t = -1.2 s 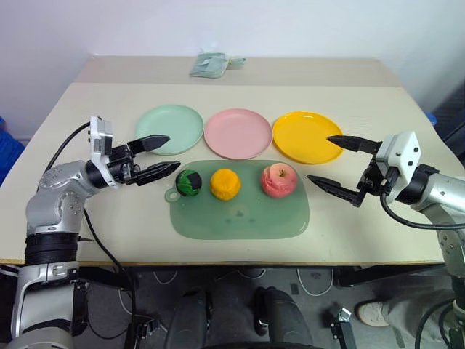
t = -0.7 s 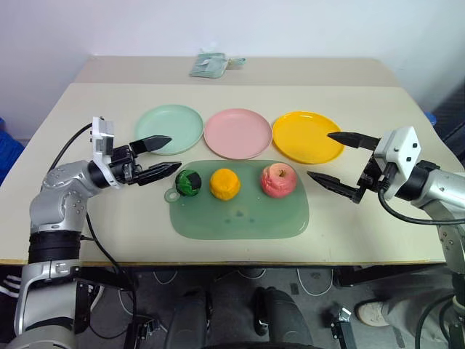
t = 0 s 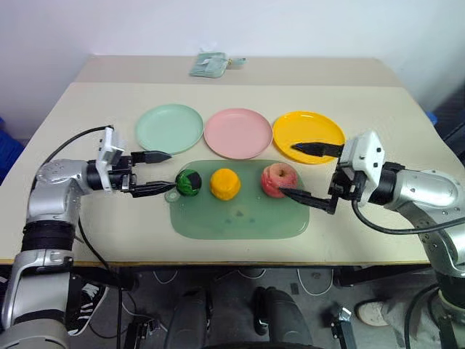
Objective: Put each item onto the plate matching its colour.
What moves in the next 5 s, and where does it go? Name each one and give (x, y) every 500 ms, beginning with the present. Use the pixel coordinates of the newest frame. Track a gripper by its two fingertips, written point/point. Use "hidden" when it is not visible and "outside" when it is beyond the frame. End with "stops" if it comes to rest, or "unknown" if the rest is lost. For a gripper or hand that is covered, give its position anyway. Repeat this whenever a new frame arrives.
small green toy watermelon: (189, 182) (190, 182) (192, 181) (182, 169) (169, 153) (157, 141) (153, 142) stops
yellow-orange fruit: (225, 184) (225, 184) (225, 184) (225, 184) (225, 184) (224, 184) (221, 184) (221, 184) (247, 154) (295, 118) (311, 134)
left gripper: (172, 156)/(177, 184) (192, 163)/(194, 192) (201, 168)/(207, 191) (192, 146)/(203, 165) (179, 118)/(198, 133) (169, 102)/(190, 117) (169, 134)/(174, 159) (162, 150)/(165, 177) (166, 143)/(175, 169) (172, 129)/(187, 151) (178, 133)/(187, 158)
right gripper: (291, 146)/(278, 188) (280, 163)/(270, 208) (284, 161)/(273, 205) (287, 147)/(272, 187) (291, 130)/(269, 165) (287, 119)/(261, 150) (251, 137)/(231, 167) (228, 162)/(213, 189) (251, 141)/(238, 162) (292, 109)/(279, 121) (299, 115)/(279, 134)

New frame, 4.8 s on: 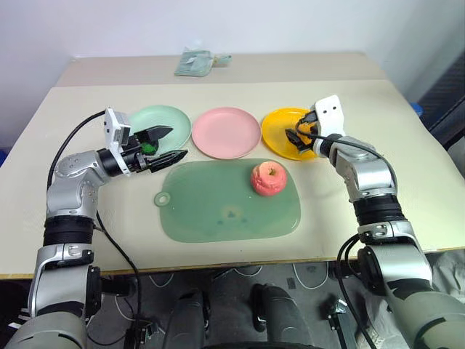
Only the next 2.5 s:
pinkish-red apple: (269, 178) (275, 180) (270, 178) (261, 168) (254, 152) (246, 136)
left gripper: (174, 128)/(188, 151) (181, 142)/(186, 169) (178, 146)/(183, 173) (172, 139)/(181, 165) (174, 140)/(183, 165) (175, 141)/(186, 166)
right gripper: (299, 121)/(285, 130) (291, 131)/(270, 155) (276, 158)/(260, 182) (280, 153)/(263, 175) (303, 141)/(284, 166) (325, 130)/(305, 158)

